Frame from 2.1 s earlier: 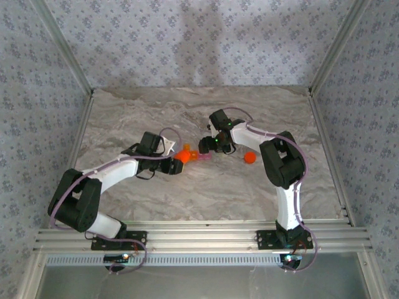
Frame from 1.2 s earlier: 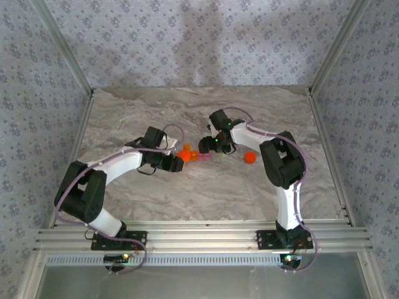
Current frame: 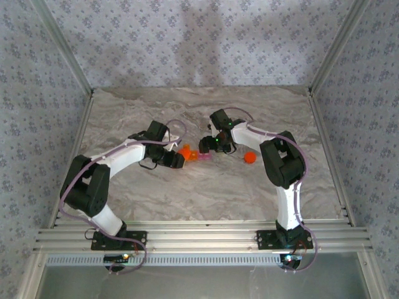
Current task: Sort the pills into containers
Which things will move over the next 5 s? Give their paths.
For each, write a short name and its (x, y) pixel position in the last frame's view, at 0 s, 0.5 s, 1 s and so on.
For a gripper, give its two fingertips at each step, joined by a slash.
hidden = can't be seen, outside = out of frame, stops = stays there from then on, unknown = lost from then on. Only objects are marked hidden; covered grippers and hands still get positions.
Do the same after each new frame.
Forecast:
orange pill bottle: (183, 154) (184, 153) (184, 154) (184, 155) (183, 158) (183, 157) (183, 156) (186, 152) (193, 143) (205, 131) (208, 127)
robot's left gripper: (173, 163)/(182, 164) (174, 161)/(183, 163) (175, 162)/(183, 164) (176, 163)/(184, 165) (176, 166)/(184, 168) (176, 164)/(184, 167) (178, 163)/(185, 167) (182, 156)/(189, 162) (191, 146)/(198, 154) (205, 130)/(210, 138) (206, 127)/(212, 136)
robot's right gripper: (203, 151)/(217, 151) (203, 151)/(217, 151) (203, 151)/(217, 150) (203, 150)/(217, 150) (203, 150)/(217, 150) (204, 148)/(218, 149) (210, 130)/(224, 132) (230, 130)/(245, 135) (242, 136)/(257, 141) (245, 146)/(261, 149) (243, 157)/(257, 158)

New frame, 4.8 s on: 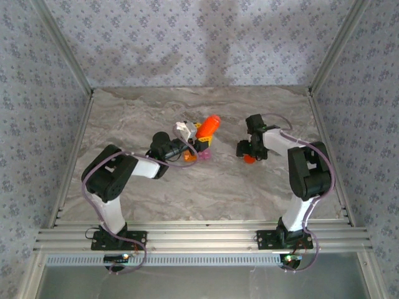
orange pill bottle: (208, 128) (208, 127) (208, 128) (210, 129) (211, 129) (211, 131) (211, 133) (212, 134) (211, 136) (213, 135) (212, 132)
orange bottle cap: (249, 158) (250, 158) (248, 157) (240, 130) (231, 117) (224, 123) (223, 126) (223, 128) (222, 131) (223, 130) (222, 127)
robot's left gripper: (206, 128)/(211, 136) (206, 127)/(212, 136) (207, 129)/(212, 137) (207, 131)/(212, 140) (210, 130)/(214, 138) (209, 132)/(213, 140) (210, 134)/(212, 142) (210, 136)/(211, 144) (207, 139)/(209, 146) (210, 135)/(212, 143) (210, 133)/(212, 141)
robot's right gripper: (241, 154)/(257, 156) (244, 157)/(256, 158) (244, 155)/(253, 156) (239, 116)/(247, 118) (225, 115)/(230, 118) (221, 121)/(226, 123) (220, 126)/(225, 128) (219, 128)/(223, 129) (217, 130)/(221, 134) (212, 129)/(219, 136) (216, 121)/(226, 131)

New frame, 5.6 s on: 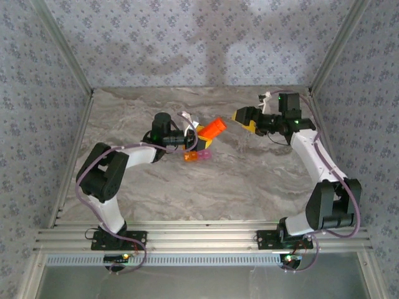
robot's right gripper: (233, 118)/(242, 125) (235, 117)/(244, 122) (227, 116)/(236, 120) (218, 118)/(227, 122) (216, 119)/(224, 123) (216, 120)/(221, 122) (215, 121)/(221, 125) (216, 118)/(224, 125) (228, 111)/(237, 116) (216, 120)/(223, 121) (215, 122)/(219, 123)

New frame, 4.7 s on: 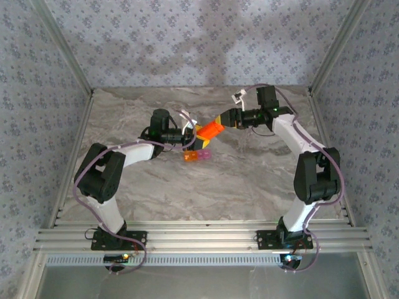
robot's right gripper: (216, 121)/(222, 123) (214, 122)/(218, 124) (213, 123)/(217, 128) (223, 111)/(233, 121) (224, 118)/(232, 121) (215, 122)/(221, 122) (214, 124)/(218, 124) (212, 122)/(217, 126) (214, 120)/(223, 130) (223, 116)/(232, 119) (214, 118)/(221, 118)

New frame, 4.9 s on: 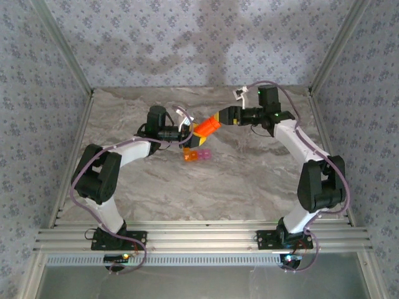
robot's right gripper: (215, 117)/(223, 117) (212, 121)/(217, 121) (212, 120)/(216, 123) (211, 122)/(215, 128) (219, 113)/(227, 124) (230, 110)/(238, 115) (214, 116)/(221, 117) (213, 118)/(217, 120) (211, 117)/(215, 122) (220, 112)/(229, 122) (223, 110)/(231, 113)

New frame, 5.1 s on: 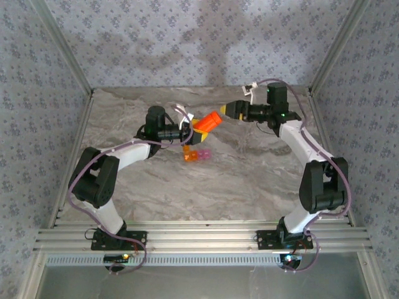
robot's right gripper: (221, 110)/(228, 112) (215, 116)/(219, 117) (213, 115)/(218, 119) (212, 117)/(219, 125) (224, 107)/(233, 113) (214, 112)/(221, 114) (212, 117)/(216, 118) (213, 116)/(216, 120) (215, 117)/(220, 123) (229, 103)/(236, 111) (215, 105)/(222, 110)

